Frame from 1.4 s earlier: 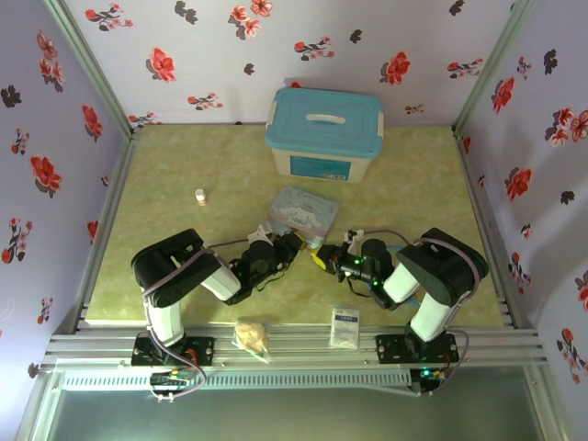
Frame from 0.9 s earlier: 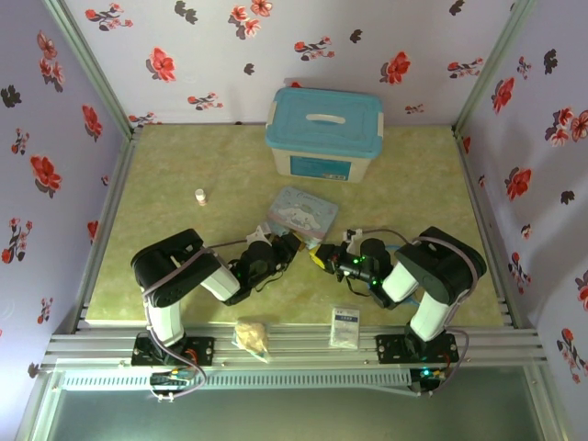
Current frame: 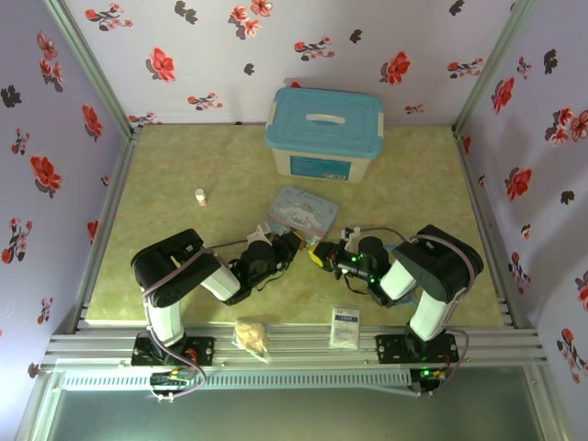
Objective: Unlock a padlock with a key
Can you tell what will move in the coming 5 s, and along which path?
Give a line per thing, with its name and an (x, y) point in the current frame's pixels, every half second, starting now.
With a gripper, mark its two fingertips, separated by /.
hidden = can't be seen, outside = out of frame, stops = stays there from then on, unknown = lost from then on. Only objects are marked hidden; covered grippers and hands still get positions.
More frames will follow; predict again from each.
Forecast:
robot's right gripper: (309, 248)/(310, 248) (308, 245)/(308, 245) (309, 247)/(309, 248) (306, 243)/(306, 247) (310, 246)/(311, 252) (314, 249)/(316, 255) (322, 256)/(325, 260) (318, 253)/(320, 256) (316, 251)/(316, 251) (314, 248)/(315, 248) (319, 251)/(325, 255)

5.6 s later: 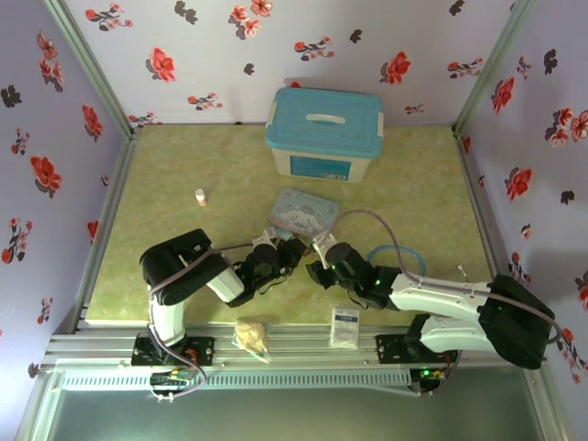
brass padlock: (304, 248) (301, 249) (301, 249) (300, 248) (298, 250) (297, 256) (297, 259) hidden hidden hidden hidden
small metal key: (311, 257) hidden hidden hidden hidden (301, 263) (300, 266) hidden hidden hidden hidden
robot's left gripper: (308, 245)/(309, 243) (307, 246)/(308, 244) (308, 247)/(309, 245) (305, 246)/(306, 244) (304, 249)/(305, 247) (300, 252)/(304, 249) (295, 255)/(302, 253) (293, 254)/(299, 253) (286, 254)/(289, 254) (276, 253)/(281, 254) (276, 257)/(284, 260)
robot's right gripper: (310, 261)/(320, 253) (312, 263)/(320, 252) (311, 256)/(317, 249) (309, 254)/(310, 253) (307, 258)/(308, 257) (300, 262)/(301, 261) (298, 265)/(298, 264) (294, 263)/(294, 263) (294, 263)/(300, 261) (302, 250)/(308, 249) (306, 251)/(312, 250)

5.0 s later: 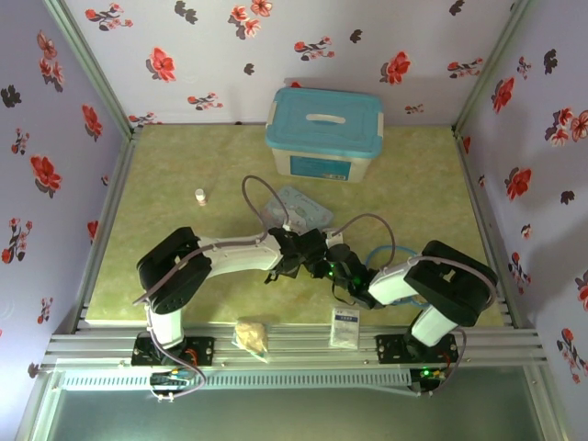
robot's left gripper: (276, 257)/(284, 260) (280, 262)/(288, 264) (273, 252)/(287, 254) (274, 253)/(288, 256) (274, 257)/(286, 260) (273, 255)/(281, 258) (270, 252)/(279, 257) (280, 260)/(289, 266) (282, 263)/(292, 270) (269, 239)/(289, 247) (259, 213)/(281, 215)
robot's right gripper: (306, 251)/(312, 250) (308, 250)/(313, 250) (308, 250)/(314, 250) (309, 251)/(315, 251) (308, 253)/(313, 253) (306, 252)/(311, 252) (305, 251)/(310, 251) (305, 248)/(310, 248) (305, 248)/(310, 248) (304, 250)/(313, 250) (288, 256)/(297, 258)

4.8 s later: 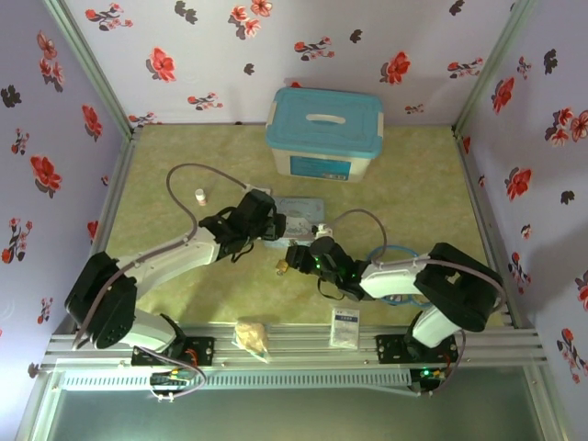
brass padlock: (282, 265) (280, 265) (277, 259) (278, 258) (282, 258) (287, 259) hidden hidden hidden hidden (309, 255)
robot's left gripper: (259, 216)/(281, 219) (260, 213)/(281, 216) (257, 212)/(278, 213) (257, 204)/(278, 205) (255, 203)/(276, 204) (255, 205)/(275, 205) (254, 204)/(275, 204) (255, 204)/(275, 204) (255, 203)/(276, 204) (255, 204)/(276, 204) (260, 201)/(279, 202)
robot's right gripper: (289, 249)/(300, 251) (285, 255)/(290, 256) (279, 252)/(286, 254) (274, 260)/(289, 262) (276, 257)/(284, 259) (287, 260)/(289, 261) (309, 265)/(310, 266) (297, 258)/(310, 262) (292, 261)/(303, 262) (303, 264)/(307, 264) (309, 263)/(312, 264)

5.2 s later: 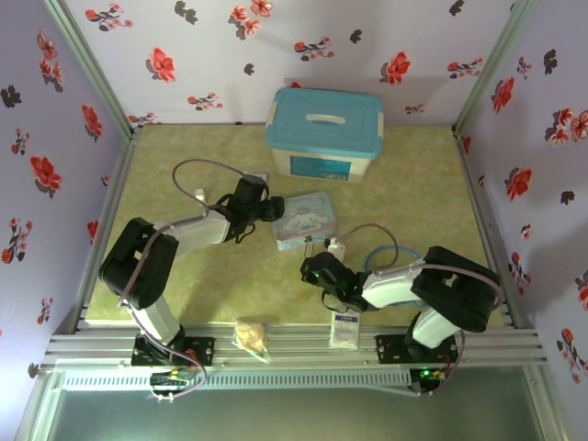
light blue cartoon tin box: (304, 220) (306, 215) (308, 214) (309, 214) (311, 211) (312, 209) (312, 206) stops
brass padlock: (309, 255) (305, 248) (311, 246) (316, 242) (320, 234) (325, 230) (327, 226) stops
robot's left gripper: (261, 200)/(280, 201) (266, 201)/(284, 200) (270, 200)/(284, 200) (272, 199)/(285, 199) (273, 196)/(286, 198) (275, 195)/(287, 197) (275, 193)/(287, 194) (270, 191)/(285, 194) (275, 183)/(299, 191) (281, 184)/(301, 192) (283, 182)/(301, 191)
robot's right gripper: (306, 261)/(308, 262) (297, 252)/(299, 254) (305, 253)/(306, 255) (310, 246)/(312, 248) (316, 231)/(317, 233) (320, 227)/(321, 229) (321, 227)/(322, 229) (321, 227)/(322, 229) (318, 229)/(319, 231) (320, 228)/(321, 229) (324, 221)/(325, 223)

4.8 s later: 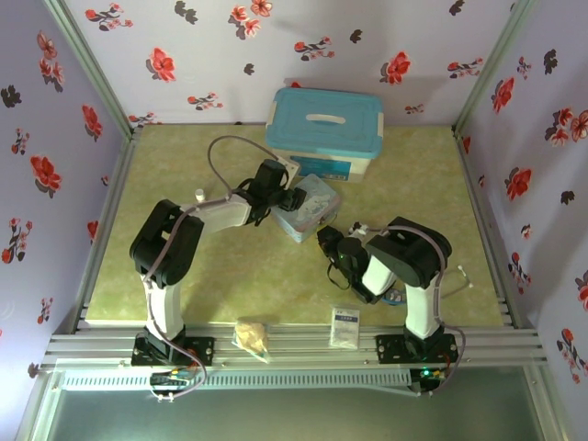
robot's left gripper: (282, 183)/(301, 192) (286, 181)/(302, 191) (285, 181)/(303, 191) (285, 182)/(307, 199) (300, 200)/(323, 223) (301, 214)/(324, 235) (301, 217)/(318, 233) (303, 219)/(318, 234) stops
robot's right gripper: (322, 226)/(323, 228) (328, 225)/(329, 227) (330, 228)/(331, 230) (329, 229)/(330, 231) (330, 229)/(331, 231) (330, 230)/(331, 231) (330, 231)/(332, 232) (334, 232)/(335, 233) (336, 233)/(338, 235) (333, 236)/(335, 237) (332, 235)/(333, 236)

